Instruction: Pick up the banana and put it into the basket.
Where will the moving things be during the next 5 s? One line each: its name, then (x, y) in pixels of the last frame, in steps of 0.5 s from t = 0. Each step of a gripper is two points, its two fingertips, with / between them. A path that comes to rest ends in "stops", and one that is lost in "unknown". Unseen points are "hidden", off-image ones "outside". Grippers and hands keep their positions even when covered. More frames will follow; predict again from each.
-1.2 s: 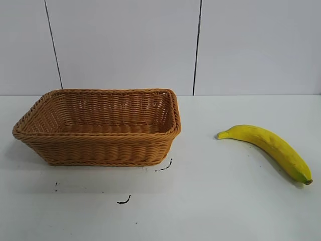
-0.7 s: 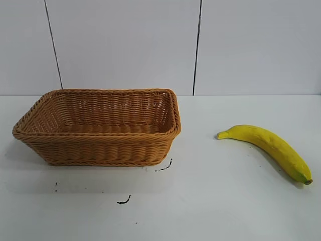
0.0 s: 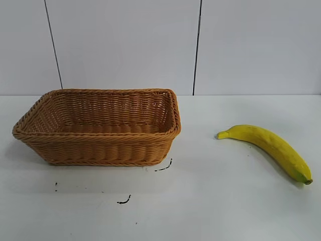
yellow banana: (271, 146) (271, 146) (271, 146) (271, 146) (271, 146) (269, 142) (252, 104) (235, 66) (171, 58) (115, 83) (110, 110)
robot's right gripper: outside (319, 90)/outside (280, 102)/(304, 93) (266, 148)/(288, 139) (264, 151)/(284, 145) (269, 149)/(281, 146) (277, 132)/(289, 129) (244, 67)/(255, 63) (163, 59)/(171, 53) (119, 87)/(125, 79) (117, 114)/(122, 106)

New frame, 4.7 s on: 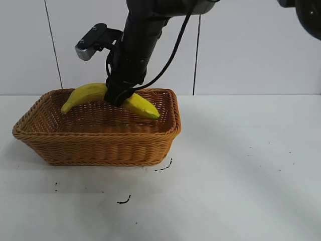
yellow banana: (111, 98) (109, 119) (108, 125) stops
robot's right gripper: (116, 103)/(122, 94) (113, 116)/(121, 105) (114, 77)/(138, 68) (199, 62)/(223, 60) (253, 67)/(279, 66) (261, 65)/(289, 66) outside outside outside stops

